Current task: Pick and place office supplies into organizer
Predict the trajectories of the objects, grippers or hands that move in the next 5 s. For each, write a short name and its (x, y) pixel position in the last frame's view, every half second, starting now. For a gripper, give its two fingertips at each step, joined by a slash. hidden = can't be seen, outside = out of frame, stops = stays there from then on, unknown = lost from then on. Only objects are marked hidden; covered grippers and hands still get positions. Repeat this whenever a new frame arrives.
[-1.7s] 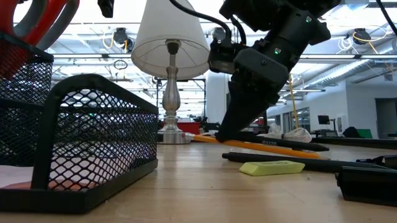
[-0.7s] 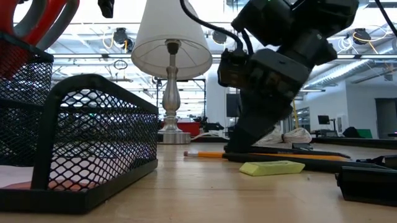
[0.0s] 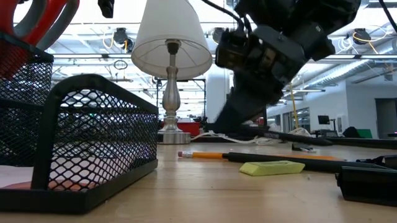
black pen: (268, 134) (231, 88) (201, 28) (191, 6) (189, 4) (189, 4) (188, 3) (188, 2) hidden hidden hidden
robot's right gripper: (215, 124)/(215, 125) (179, 61)/(179, 64) outside outside outside outside outside outside outside outside outside

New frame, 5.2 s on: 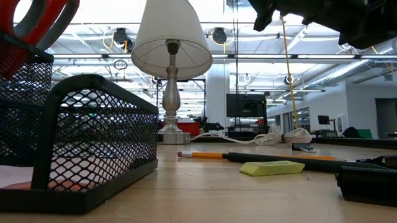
black pen: (303, 164) (303, 164) (303, 164) (303, 164) (303, 164) (303, 164) (303, 164) (300, 163) (296, 161) (267, 126) (214, 61)
robot's right gripper: outside outside (230, 5)/(226, 18) (237, 57)/(235, 67) (242, 118)/(242, 121) (245, 127)/(248, 129) (250, 142)/(253, 143) (251, 166)/(254, 164) (253, 164)/(253, 164) (225, 121)/(225, 121) (172, 29)/(173, 30)

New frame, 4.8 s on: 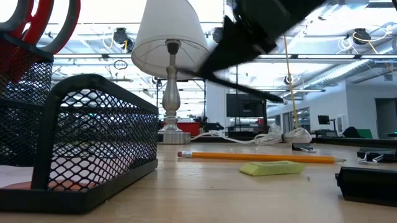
black pen: (228, 84) (193, 25) (177, 1) (173, 1) (174, 1) (176, 1) (158, 1) (141, 1) hidden hidden hidden
robot's right gripper: (198, 69)/(198, 69) outside outside outside outside outside outside outside outside outside outside

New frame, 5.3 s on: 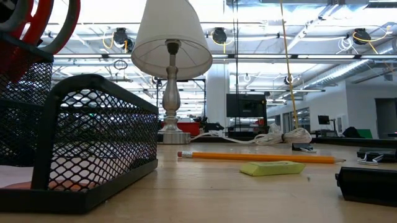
orange pencil: (262, 157) (262, 157) (262, 157) (262, 157) (262, 157) (262, 158) (254, 156) (240, 155) (236, 157) stops
robot's right gripper: outside outside (217, 21)/(221, 18) (270, 82)/(264, 85) (288, 135)/(280, 136) (296, 165)/(289, 160) (279, 161)/(278, 161) (258, 127)/(258, 127) (272, 123)/(271, 123) (287, 145)/(282, 143) (287, 179)/(284, 173)

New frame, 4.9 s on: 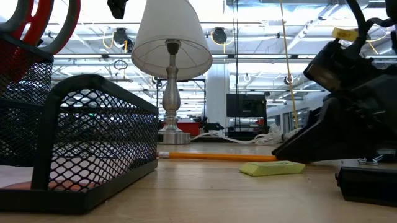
orange pencil: (236, 157) (236, 157) (239, 157) (247, 155) (233, 68) (211, 58) (184, 99) (157, 141) (152, 149) (152, 150) (151, 139)
robot's right gripper: (285, 171)/(282, 167) (299, 190)/(295, 183) (296, 192)/(296, 191) (273, 147)/(273, 147) (247, 57)/(247, 57) (245, 9)/(245, 9) (247, 74)/(243, 81) (217, 138)/(210, 131) (202, 143)/(202, 140) (203, 144)/(202, 143) (206, 150)/(206, 150)

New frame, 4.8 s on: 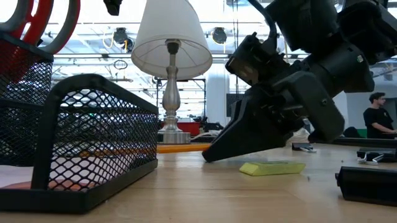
orange pencil: (153, 150) (149, 122) (166, 66) (195, 1) hidden (193, 1) (197, 1) (200, 1) hidden hidden hidden
robot's right gripper: (208, 154)/(208, 153) (203, 146)/(203, 146) (200, 78)/(200, 78) (237, 11)/(237, 12) (234, 5)/(234, 6) (226, 19)/(226, 20) (226, 19)/(226, 20) (226, 18)/(226, 21) (230, 18)/(229, 23) (240, 39)/(237, 43) (240, 40)/(237, 44)

